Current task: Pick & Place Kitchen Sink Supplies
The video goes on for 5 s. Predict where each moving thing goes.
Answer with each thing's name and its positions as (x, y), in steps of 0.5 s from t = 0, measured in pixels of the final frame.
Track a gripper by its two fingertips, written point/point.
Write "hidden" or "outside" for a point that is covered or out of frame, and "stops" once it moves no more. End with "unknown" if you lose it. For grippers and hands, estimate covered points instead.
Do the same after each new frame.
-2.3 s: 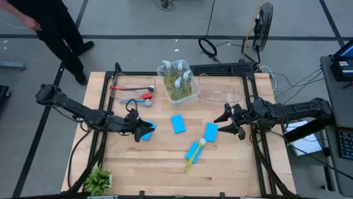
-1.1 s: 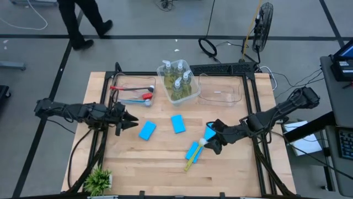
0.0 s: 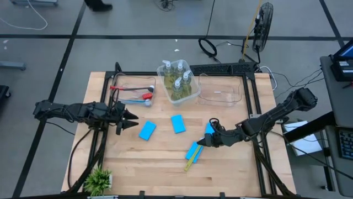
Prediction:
robot's right gripper: (197, 143)/(201, 143) (196, 146)/(201, 147) (197, 145)/(203, 147) (200, 144)/(206, 146) (198, 148)/(204, 151) (197, 147)/(203, 150) (197, 148)/(203, 149) (197, 148)/(203, 150) (197, 148)/(203, 150) (196, 145)/(202, 147) (197, 144)/(201, 145)

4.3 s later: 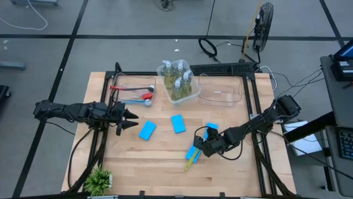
yellow dish brush: (195, 154) (196, 155) (196, 155) (196, 155) (197, 155) (199, 155) (201, 154) (200, 153) (188, 138) (177, 124) (166, 119)
robot's right gripper: (197, 147)/(203, 149) (196, 143)/(202, 145) (198, 144)/(200, 145) (197, 144)/(201, 145) (197, 144)/(202, 146) (199, 145)/(200, 145) (200, 144)/(201, 144) (197, 143)/(198, 143) (182, 134)/(182, 134) (173, 117)/(173, 117) (162, 108)/(162, 107)

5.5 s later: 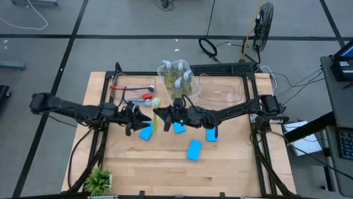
yellow dish brush: (156, 116) (156, 116) (156, 117) (156, 118) (150, 115) (136, 104) (136, 89) (133, 81) (134, 86) (136, 90) (137, 92)
robot's left gripper: (152, 120)/(150, 125) (160, 122)/(159, 128) (158, 131)/(158, 131) (158, 132)/(158, 132) (154, 128)/(154, 129) (134, 114)/(134, 114) (132, 93)/(132, 94) (122, 76)/(122, 77) (122, 82)/(122, 82) (124, 86)/(124, 86) (124, 89)/(124, 90)
robot's right gripper: (154, 109)/(154, 109) (154, 110)/(154, 110) (153, 111)/(153, 111) (153, 115)/(154, 113) (153, 121)/(155, 117) (152, 124)/(154, 119) stops

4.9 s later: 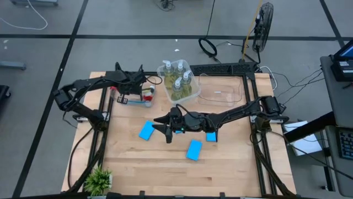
robot's left gripper: (125, 89)/(124, 90) (124, 89)/(123, 90) (124, 87)/(123, 88) (124, 82)/(123, 89) (121, 75)/(120, 83) (124, 78)/(126, 87) (133, 94)/(137, 103) (142, 101)/(145, 108) (143, 102)/(146, 109) (142, 101)/(146, 108) (144, 100)/(148, 107)
robot's right gripper: (152, 125)/(154, 120) (152, 126)/(154, 121) (152, 126)/(154, 121) (152, 126)/(154, 121) (152, 124)/(154, 120) (157, 122)/(159, 117) (183, 125)/(185, 120) (216, 127)/(221, 123) (215, 134)/(221, 131) (213, 136)/(220, 134) (215, 134)/(219, 132)

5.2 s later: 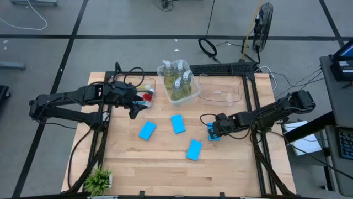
blue sponge: (213, 131) (210, 131) (210, 123) (214, 111) (218, 98) (228, 86) (229, 86) (228, 89) (227, 92) stops
robot's right gripper: (217, 133)/(219, 132) (215, 133)/(215, 133) (213, 127)/(213, 127) (212, 122)/(212, 122) (217, 104)/(217, 104) (233, 82)/(233, 82) (233, 85)/(233, 85) (232, 90)/(232, 90) (230, 91)/(232, 90) (224, 92)/(228, 91) (217, 93)/(219, 91)

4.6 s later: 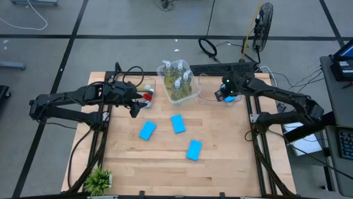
blue sponge: (147, 130) (147, 130) (147, 130) (147, 130) (147, 130) (148, 133) (154, 136) (172, 129) (182, 116) (189, 105) (188, 103)
robot's left gripper: (144, 97)/(147, 104) (143, 102)/(147, 109) (141, 116)/(146, 123) (140, 123)/(146, 129) (143, 125)/(149, 131) (146, 129)/(149, 133) (152, 133)/(153, 134) (174, 125)/(174, 125) (187, 107)/(187, 107) (188, 100)/(188, 100) (186, 98)/(187, 98)
robot's right gripper: (221, 92)/(224, 91) (219, 94)/(221, 92) (222, 97)/(223, 94) (222, 97)/(223, 95) (222, 97)/(223, 95) (222, 97)/(223, 95) (222, 97)/(223, 95) (218, 103)/(218, 100) (212, 111)/(211, 105) (204, 106)/(202, 100) (197, 104)/(195, 98)

